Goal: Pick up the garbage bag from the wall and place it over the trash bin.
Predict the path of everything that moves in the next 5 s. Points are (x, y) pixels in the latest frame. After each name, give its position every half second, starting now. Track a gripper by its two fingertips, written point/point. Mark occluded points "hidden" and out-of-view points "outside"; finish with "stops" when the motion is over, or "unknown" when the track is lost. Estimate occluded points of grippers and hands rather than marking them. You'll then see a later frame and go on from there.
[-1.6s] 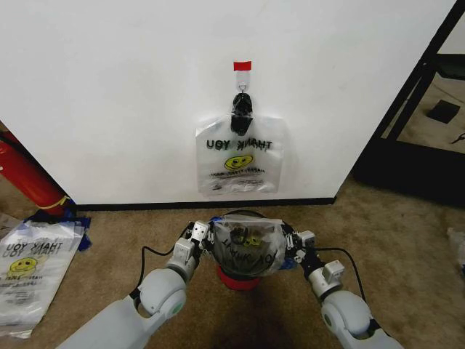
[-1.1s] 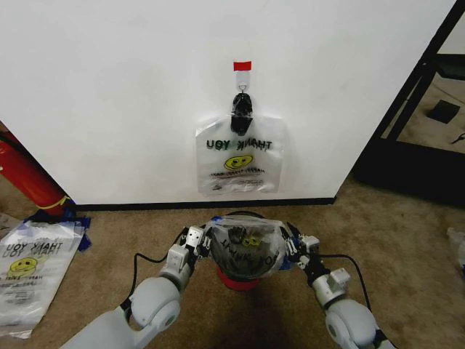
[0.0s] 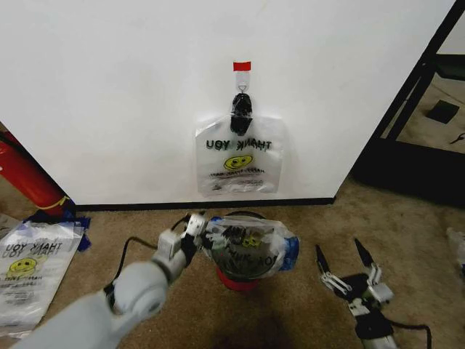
clear smiley plastic bag with blue handles: (249, 246) (249, 246) (249, 246) (249, 247) (252, 246) (258, 238) (241, 241) (225, 233) (228, 235) (231, 239) (233, 239)
black mesh trash bin with red base: (240, 250) (240, 250) (240, 250) (240, 250) (244, 249) (254, 243) (241, 246) (224, 239) (225, 241) (229, 243) (231, 244)
robot's left gripper: (205, 212)/(230, 225) (233, 200)/(254, 215) (236, 193)/(253, 209) (232, 202)/(246, 217) (238, 216)/(243, 222) (244, 211)/(244, 211) (219, 225)/(219, 225) (194, 226)/(194, 226) (192, 234)/(193, 234) (200, 239)/(200, 239) (201, 242)/(206, 241)
robot's right gripper: (354, 242)/(321, 248) (359, 252)/(326, 255) (358, 255)/(324, 259) (353, 253)/(320, 257) (352, 252)/(320, 257) (350, 252)/(318, 256) (345, 252)/(313, 257) (334, 252)/(302, 256) stops

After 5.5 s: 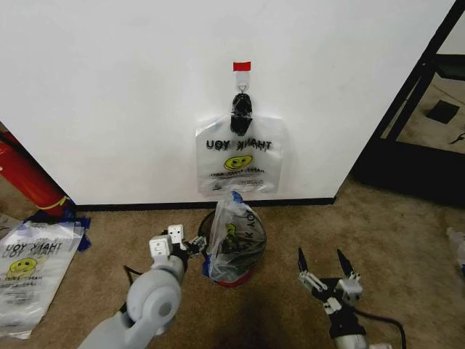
clear smiley plastic bag with blue handles: (235, 239) (234, 239) (233, 239) (233, 239) (233, 239) (231, 241) (228, 243) (238, 237) (252, 231) (259, 230) (259, 231)
black mesh trash bin with red base: (232, 246) (232, 246) (232, 246) (232, 246) (231, 246) (227, 248) (223, 250) (230, 241) (243, 233) (251, 233) (251, 235)
robot's left gripper: (182, 235)/(202, 233) (192, 220)/(223, 231) (190, 219)/(221, 229) (192, 220)/(223, 230) (192, 222)/(223, 231) (190, 220)/(221, 230) (188, 219)/(219, 228) (188, 218)/(219, 226) (207, 218)/(239, 228) (219, 211)/(248, 221) (228, 212)/(244, 217)
robot's right gripper: (336, 250)/(302, 250) (329, 231)/(297, 230) (281, 220)/(255, 224) (275, 231)/(249, 234) (273, 235)/(248, 237) (260, 239)/(249, 239) (247, 245)/(247, 245) (254, 231)/(254, 231) (275, 231)/(275, 231) (283, 226)/(283, 226) (282, 228)/(282, 228)

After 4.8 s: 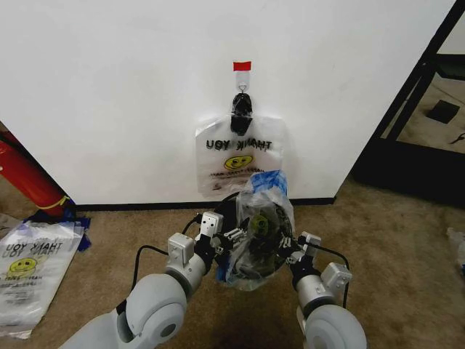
robot's left gripper: (224, 212)/(246, 219) (234, 215)/(241, 217) (240, 214)/(240, 214) (236, 217)/(240, 218) (235, 216)/(241, 218) (237, 216)/(237, 216) (229, 208)/(229, 208) (224, 209)/(231, 212) (223, 196)/(247, 209) (229, 196)/(244, 204) (235, 202)/(250, 212)

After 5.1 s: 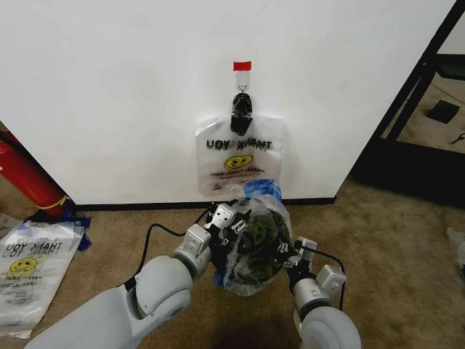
clear smiley plastic bag with blue handles: (255, 237) (254, 238) (253, 235) (251, 235) (244, 238) (244, 239) (251, 236) (266, 229) (275, 229) stops
black mesh trash bin with red base: (248, 239) (248, 239) (247, 239) (247, 239) (243, 237) (246, 235) (255, 234) (263, 231) (270, 232) stops
robot's left gripper: (234, 201)/(249, 211) (236, 202)/(241, 205) (236, 198)/(236, 198) (218, 186)/(218, 186) (194, 197)/(194, 197) (199, 206)/(202, 208) (178, 186)/(197, 191) (181, 227)/(200, 219) (214, 242)/(228, 238) (228, 248)/(243, 252) (232, 246)/(242, 248)
robot's right gripper: (280, 233)/(279, 233) (279, 234)/(279, 234) (279, 233)/(279, 233) (278, 234)/(278, 234) (277, 233)/(277, 233) (277, 230)/(277, 230) (285, 232)/(285, 232) (294, 236)/(294, 235) (303, 239)/(303, 239) stops

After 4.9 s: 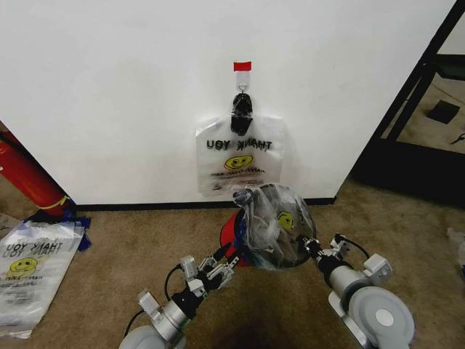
clear smiley plastic bag with blue handles: (274, 227) (271, 229) (267, 227) (267, 226) (265, 225) (263, 225) (262, 225) (263, 225) (271, 225) (271, 225) (267, 226)
robot's left gripper: (231, 245)/(243, 249) (235, 245)/(237, 246) (231, 248)/(232, 248) (233, 244)/(234, 244) (225, 246)/(226, 246) (198, 245)/(210, 247) (198, 249)/(217, 255) (195, 217)/(215, 222) (243, 224)/(248, 226) (255, 233)/(256, 233) (255, 231)/(255, 231)

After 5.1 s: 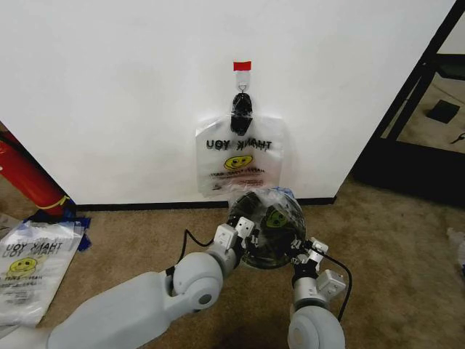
clear smiley plastic bag with blue handles: (267, 227) (265, 227) (263, 227) (261, 228) (259, 230) (258, 230) (255, 231) (253, 235) (252, 235) stops
black mesh trash bin with red base: (267, 228) (265, 228) (263, 229) (262, 229) (259, 231) (259, 232) (257, 233) (255, 236) stops
robot's left gripper: (256, 231)/(256, 231) (265, 228)/(265, 228) (275, 231)/(275, 231) (258, 225)/(259, 225) (267, 227)/(267, 227) (265, 226)/(265, 226) (275, 236)/(275, 236) (256, 226)/(256, 226) (256, 223)/(256, 223) (263, 231)/(263, 231) (253, 229)/(253, 229)
robot's right gripper: (298, 230)/(298, 229) (299, 229)/(298, 229) (295, 229)/(295, 229) (293, 228)/(293, 228) (292, 229)/(292, 229) (292, 230)/(292, 230) (289, 231)/(289, 231) (288, 232)/(287, 232) stops

